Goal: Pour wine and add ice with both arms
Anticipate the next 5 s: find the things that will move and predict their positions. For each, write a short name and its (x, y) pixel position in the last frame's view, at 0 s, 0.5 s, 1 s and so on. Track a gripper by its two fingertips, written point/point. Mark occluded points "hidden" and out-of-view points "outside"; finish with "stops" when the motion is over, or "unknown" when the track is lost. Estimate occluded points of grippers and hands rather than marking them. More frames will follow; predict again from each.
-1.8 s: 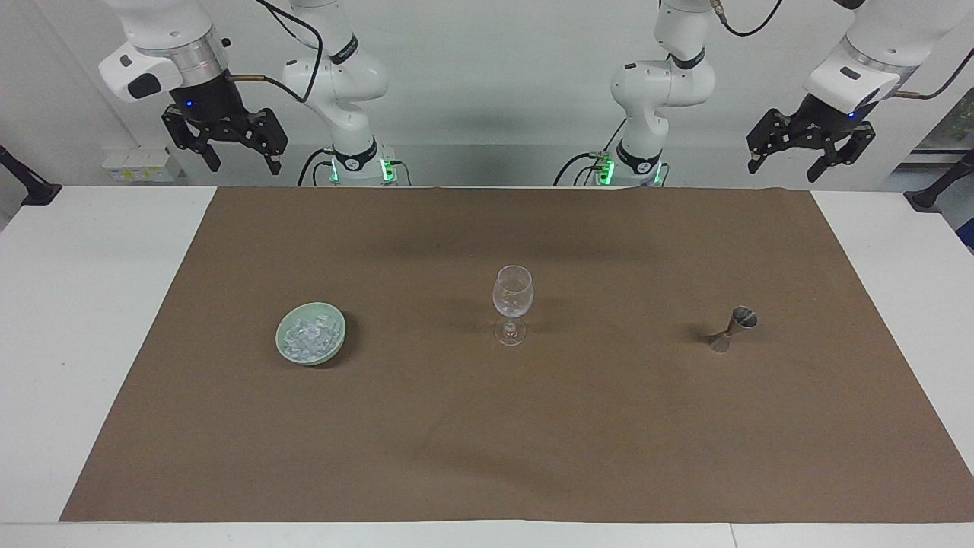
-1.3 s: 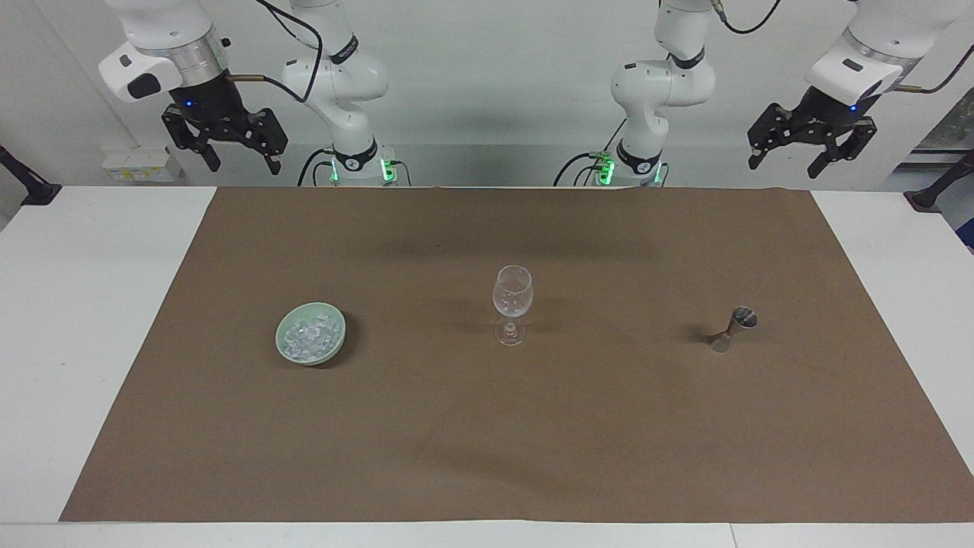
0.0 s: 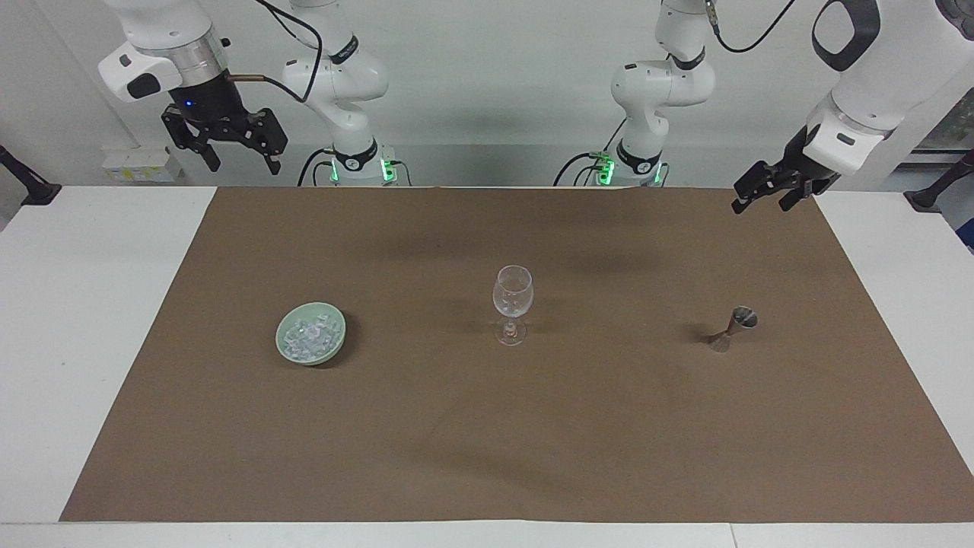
robot's left gripper: (738, 210)/(781, 207) (730, 234)/(762, 219) (729, 260)/(746, 235) (768, 287)/(766, 256) (783, 308)/(771, 274) (784, 322)/(769, 286) (764, 337)/(750, 300) (758, 341)/(742, 302) (753, 344)/(736, 306) (747, 347)/(730, 308) (746, 346)/(728, 309)

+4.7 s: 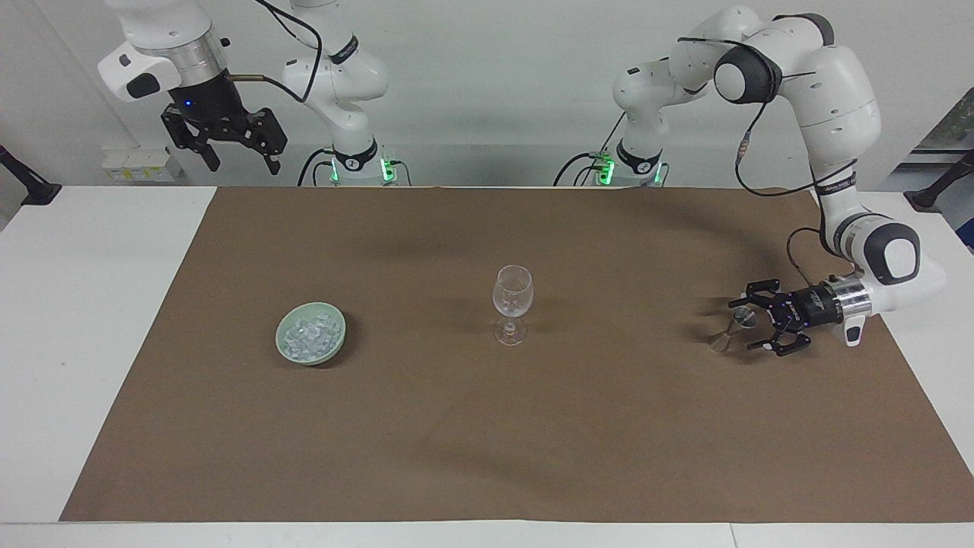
robot's left gripper: (749, 346)/(731, 308) (743, 347)/(726, 309) (736, 349)/(719, 311) (733, 349)/(717, 311) (734, 349)/(717, 311) (734, 349)/(717, 311) (731, 349)/(714, 311) (730, 349)/(714, 311) (722, 343)/(712, 318) (718, 337)/(713, 325) (715, 332)/(714, 330)

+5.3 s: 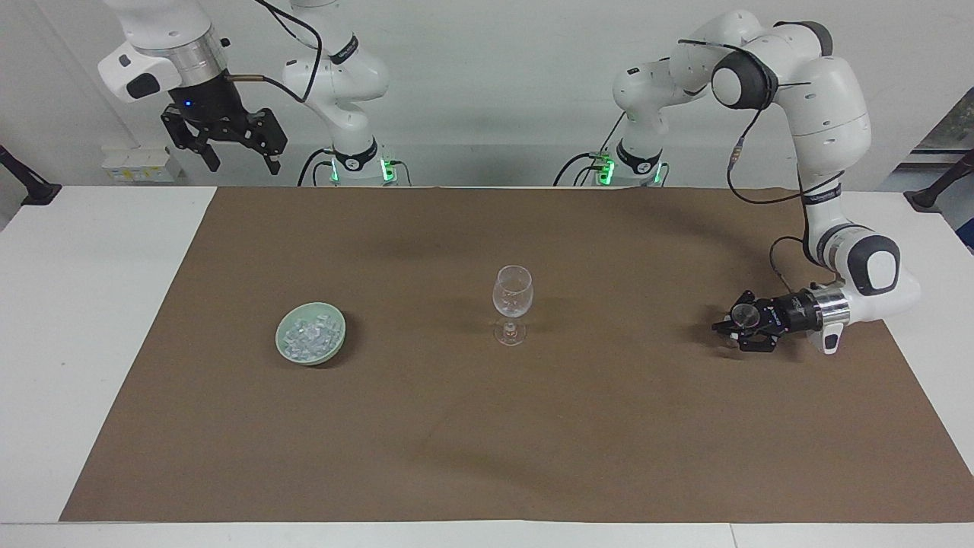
steel jigger: (735, 326) (737, 326) (746, 315) (745, 295) (726, 287) (690, 271) (647, 249) (619, 240) (599, 241) (580, 240) (563, 237)
robot's left gripper: (715, 332)/(714, 330) (714, 332)/(713, 330) (721, 323)/(720, 321) (716, 299)/(715, 296) (700, 292)/(699, 289) (663, 281)/(662, 278) (620, 256)/(620, 254) (598, 246)/(598, 244) (581, 252)/(580, 249) (559, 252)/(558, 250) (542, 251)/(541, 249)

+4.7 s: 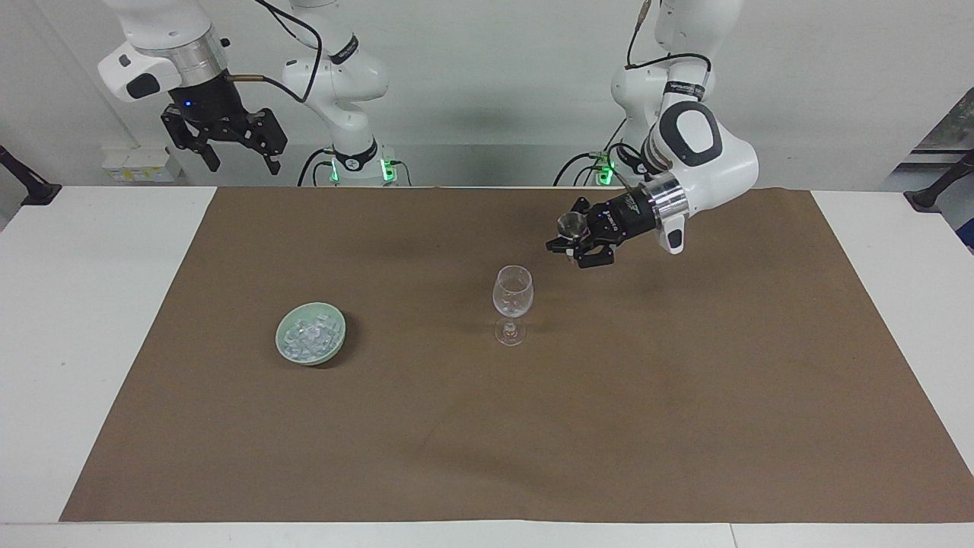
steel jigger: (572, 239) (556, 236) (556, 238) (553, 237) (549, 237) (543, 245) (545, 250) (548, 251) (551, 253) stops
robot's left gripper: (550, 252)/(549, 250) (535, 252)/(534, 250) (539, 256)/(537, 254) (531, 257)/(529, 254) (528, 257)/(527, 255) (525, 265)/(524, 263) (528, 270)/(527, 268) (532, 270)/(531, 269) (538, 272)/(537, 270) (542, 274)/(541, 272) (548, 275)/(547, 274)

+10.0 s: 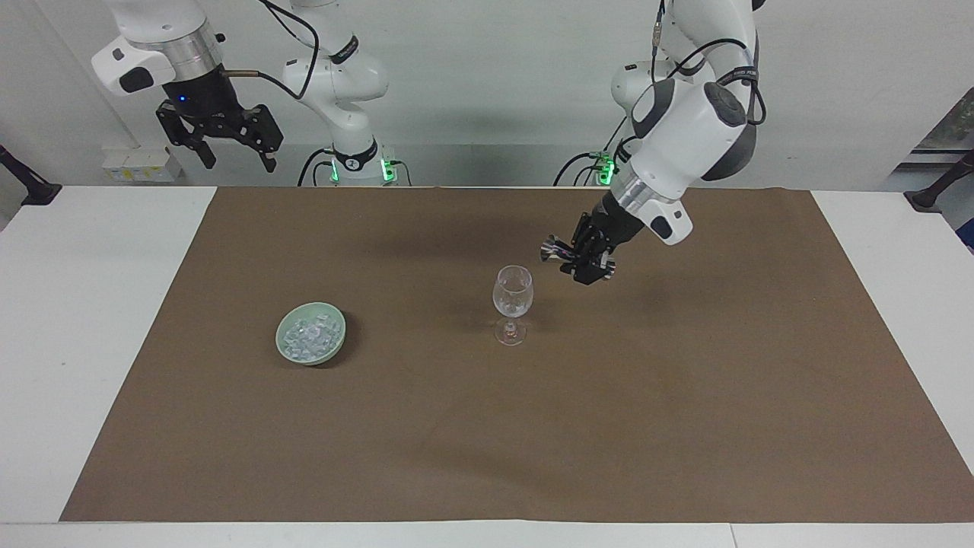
steel jigger: (574, 259) (612, 266) (671, 268) (705, 286) (726, 294) (721, 298) (717, 306) (709, 309) (702, 311) stops
robot's left gripper: (566, 276)/(566, 274) (600, 281)/(599, 278) (651, 279)/(650, 276) (680, 296)/(679, 294) (701, 299)/(701, 296) (698, 304)/(697, 302) (693, 310)/(692, 308) (685, 315)/(684, 312) (679, 316)/(678, 314) stops
robot's right gripper: (214, 165)/(270, 168) (213, 164)/(269, 168) (206, 165)/(262, 169) (218, 191)/(273, 195) (253, 243)/(304, 245) (259, 277)/(309, 281) (272, 298)/(320, 302) (278, 319)/(324, 323) (284, 328)/(322, 331) (295, 331)/(328, 335) (304, 334)/(320, 335)

